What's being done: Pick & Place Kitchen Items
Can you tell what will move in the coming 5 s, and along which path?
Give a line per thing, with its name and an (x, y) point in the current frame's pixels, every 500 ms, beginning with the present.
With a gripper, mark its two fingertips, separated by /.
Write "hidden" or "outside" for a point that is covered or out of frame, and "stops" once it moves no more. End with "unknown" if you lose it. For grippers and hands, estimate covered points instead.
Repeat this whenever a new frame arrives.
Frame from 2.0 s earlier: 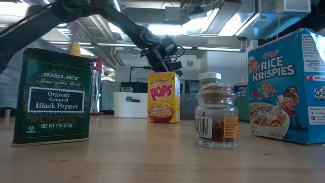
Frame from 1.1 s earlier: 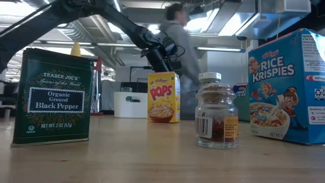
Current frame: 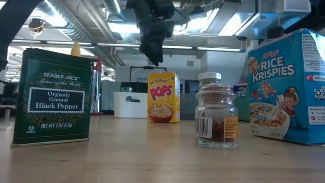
robot's left gripper: (157, 66)/(160, 63) (126, 59)/(126, 54) (121, 48)/(115, 41) (123, 49)/(116, 43) (126, 53)/(117, 50) (143, 67)/(133, 65) (158, 70)/(153, 64) (159, 70)/(154, 62) (160, 75)/(154, 68) (162, 86)/(156, 81) (159, 89)/(153, 84)

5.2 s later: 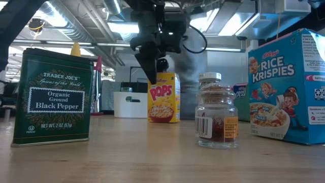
yellow Corn Pops cereal box: (164, 97) (161, 97) (155, 93) (167, 51) (178, 45) (180, 44) (184, 40) (184, 40) (185, 41) (186, 44) (186, 46)
robot's left gripper: (159, 89)/(153, 85) (156, 88)/(153, 86) (151, 83)/(147, 81) (161, 44)/(159, 41) (169, 39)/(168, 35) (169, 37)/(169, 34) (173, 34)/(173, 31) stops
robot's right gripper: outside outside outside outside/(219, 7) (196, 7)/(195, 15) (185, 16)/(188, 22) (184, 23)/(186, 30) (184, 25)/(184, 30) (184, 26)/(184, 30) (185, 29)/(185, 32) (185, 31)/(185, 34)

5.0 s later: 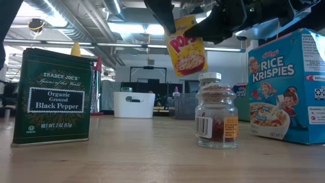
yellow Corn Pops cereal box: (186, 46) (187, 50) (192, 55) (226, 36) (252, 47) (265, 57) (262, 52) (258, 71) (256, 83) (254, 90) (251, 91)
robot's left gripper: (173, 36)/(173, 33) (173, 21)/(173, 18) (143, 20)/(140, 17) (129, 27)/(123, 23) (131, 29)/(123, 21) (130, 34)/(116, 23) (132, 32)/(118, 21) (133, 30)/(119, 19) stops
robot's right gripper: (185, 31)/(185, 34) (187, 35)/(187, 38) (192, 40)/(192, 43) (226, 21)/(225, 26) (253, 32)/(255, 35) (263, 48)/(267, 49) (260, 31)/(262, 36) (255, 53)/(259, 55) (254, 65)/(258, 67) (252, 74)/(257, 75) (247, 79)/(252, 80)

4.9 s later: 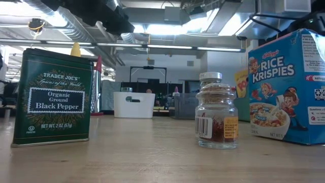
yellow Corn Pops cereal box: (251, 90) (250, 91) (252, 94) (252, 94) (251, 92) (250, 90) (249, 91) (246, 92) (246, 93) (246, 94) (248, 98)
robot's left gripper: (133, 30)/(119, 20) (133, 30)/(119, 20) (134, 33)/(119, 23) (144, 48)/(130, 41) (144, 52)/(130, 45) (144, 52)/(130, 45) (144, 52)/(130, 45) (144, 52)/(130, 45) (144, 53)/(130, 46) (144, 53)/(130, 46) (140, 50)/(124, 40)
robot's right gripper: (248, 78)/(252, 79) (246, 80)/(251, 81) (245, 81)/(251, 82) (245, 81)/(251, 82) (245, 78)/(251, 79) (244, 74)/(250, 74) (241, 77)/(247, 77) (236, 80)/(242, 80) stops

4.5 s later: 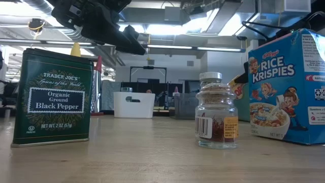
yellow Corn Pops cereal box: (246, 94) (248, 98) (249, 101) stops
robot's left gripper: (144, 53)/(130, 46) (140, 50)/(124, 40) (140, 50)/(123, 40) (141, 51)/(126, 40) (142, 53)/(132, 37) (141, 53)/(132, 36) (146, 48)/(137, 32) (152, 13)/outside outside (92, 18)/(66, 2) (92, 43)/(62, 33)
robot's right gripper: (235, 80)/(241, 81) (235, 80)/(244, 82) (234, 74)/(242, 75) (233, 58)/(241, 59) (241, 14)/(243, 19) outside outside outside stops

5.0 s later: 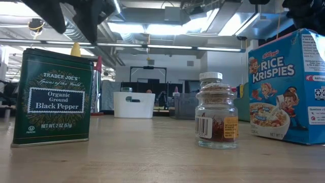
small yellow squeeze bottle: (75, 85) (75, 85) (75, 85) (75, 85) (73, 85) (85, 75) (125, 43) (166, 41) (180, 60) (182, 73) (180, 90)
robot's left gripper: (92, 43)/(62, 33) (90, 58)/(58, 51) (85, 84)/(51, 79) (89, 86)/(55, 82) (85, 86)/(63, 83) (87, 82)/(67, 79) (138, 30)/(129, 27) (173, 35)/(172, 33) (183, 61)/(182, 60) (184, 64)/(184, 63) (181, 86)/(182, 86)

